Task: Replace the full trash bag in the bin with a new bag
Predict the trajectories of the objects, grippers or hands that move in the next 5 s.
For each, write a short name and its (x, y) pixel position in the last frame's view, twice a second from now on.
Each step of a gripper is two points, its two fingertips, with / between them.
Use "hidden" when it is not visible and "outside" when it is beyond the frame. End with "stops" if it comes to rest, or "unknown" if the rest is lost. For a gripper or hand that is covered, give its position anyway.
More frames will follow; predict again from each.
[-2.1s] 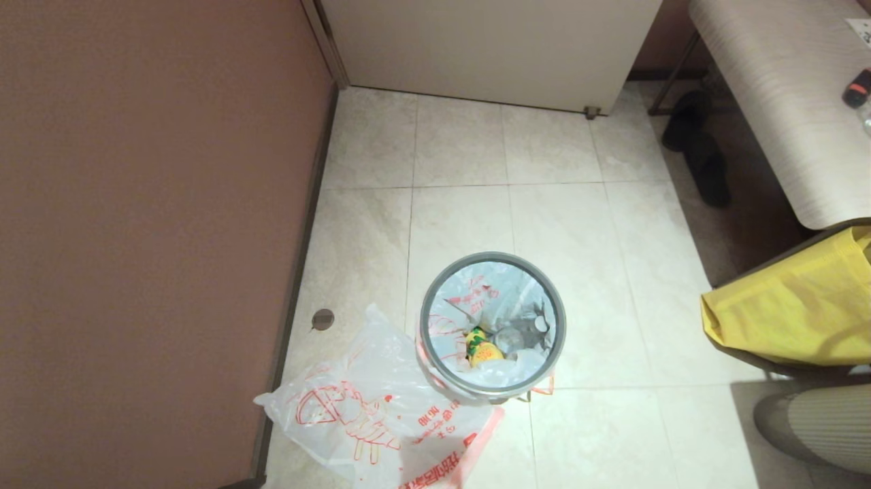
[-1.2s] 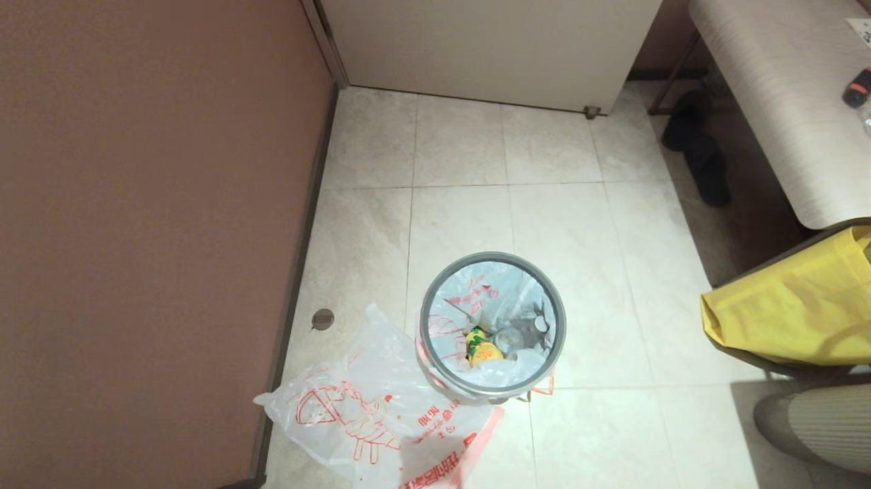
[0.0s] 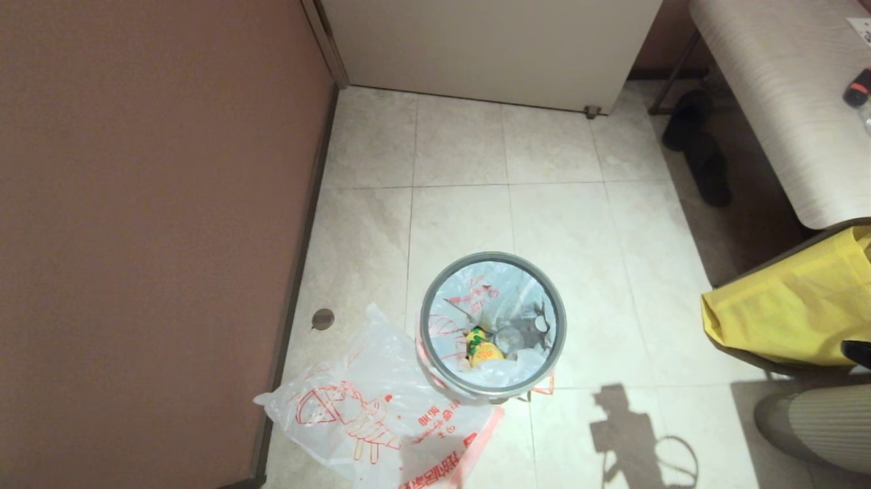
gray bin rim ring: (493, 325) (493, 325) (493, 325) (493, 325) (493, 325) (494, 326) (495, 330) (497, 334) (505, 332) (553, 329) (640, 329)
robot's right gripper: (846, 340)/(848, 340) (741, 352)/(742, 351) (667, 355)/(668, 354) (600, 321)/(601, 320) (559, 311)/(584, 298) (539, 312)/(579, 291) (552, 305)/(561, 301) (559, 300)/(564, 297) (561, 290)/(566, 288) (598, 278)/(603, 275) (733, 269)/(740, 268)

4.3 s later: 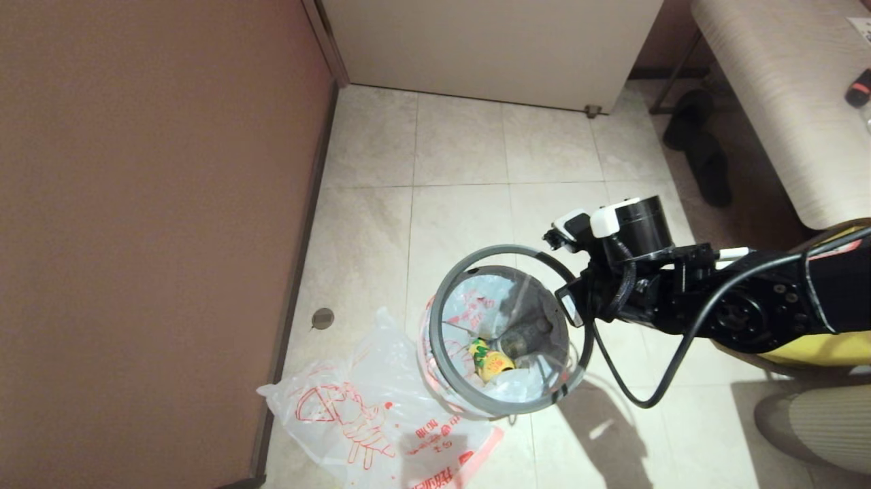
gray bin rim ring: (512, 329) (599, 329) (686, 329) (685, 336) (655, 353) (625, 371) stops
robot's right gripper: (573, 283)/(578, 280) (662, 270)/(668, 267) (777, 295)/(785, 293) (758, 319)/(764, 318) (727, 336)/(753, 335) (709, 339)/(758, 347) (655, 361)/(664, 363) (635, 403)/(636, 403) (593, 417)/(596, 417) (564, 405)/(597, 410) (554, 395)/(597, 396)

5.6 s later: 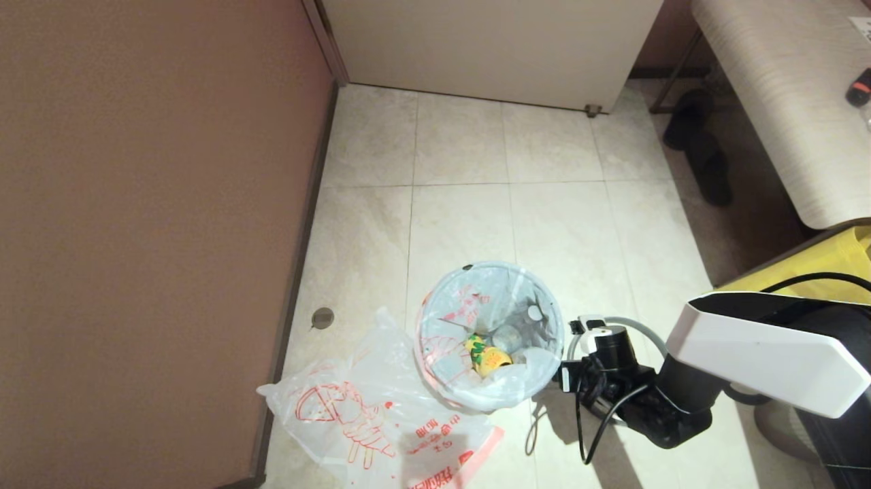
full white trash bag: (489, 336) (489, 337) (490, 337) (492, 338) (494, 338) (497, 337) (504, 333) (493, 338) (482, 344) (484, 350) (483, 354)
black round trash bin: (489, 337) (489, 337) (489, 337) (490, 338) (491, 338) (492, 338) (499, 334) (493, 337) (487, 342) (494, 349) (498, 353)
robot's right gripper: (552, 366)/(599, 364) (554, 367)/(602, 363) (561, 364)/(606, 358) (578, 364)/(588, 363) (573, 365)/(574, 365) (571, 343)/(572, 343) (572, 317)/(573, 316) (551, 318)/(552, 318) (513, 331)/(514, 331) (523, 344)/(524, 343) (489, 342)/(490, 341)

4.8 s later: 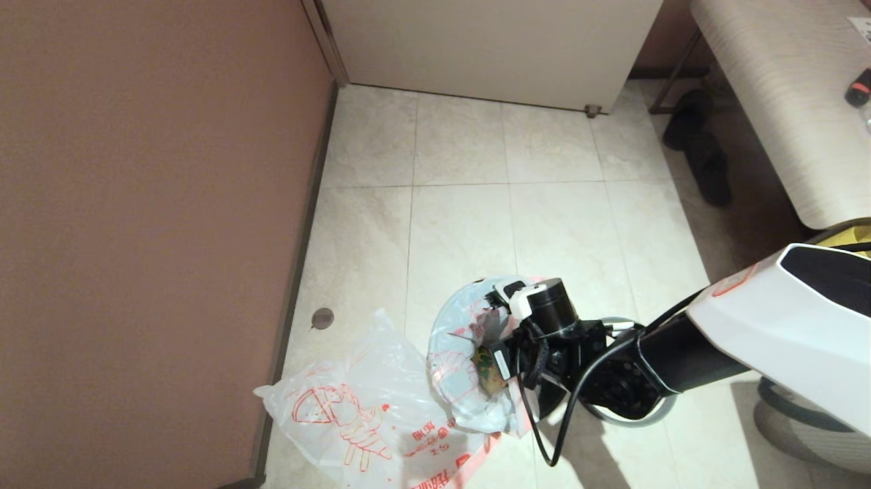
full white trash bag: (486, 355) (479, 352) (477, 348) (483, 337) (515, 297) (598, 222) (726, 122) (671, 177) (617, 222) (610, 228) (609, 229)
robot's right gripper: (506, 337)/(507, 336) (483, 331)/(484, 330) (509, 312)/(510, 312) (534, 278)/(535, 277) (604, 215)/(605, 215) outside outside (750, 94)/(752, 94) (688, 218)/(700, 216) (695, 194)/(739, 188) (703, 189)/(766, 199)

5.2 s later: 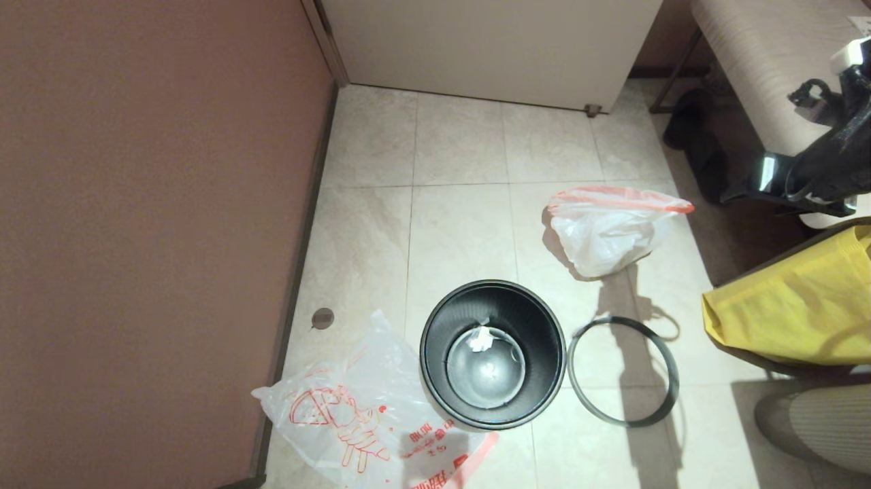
robot's right gripper: (725, 198)/(777, 209) (806, 236)/(807, 236) outside outside outside outside outside outside outside outside outside

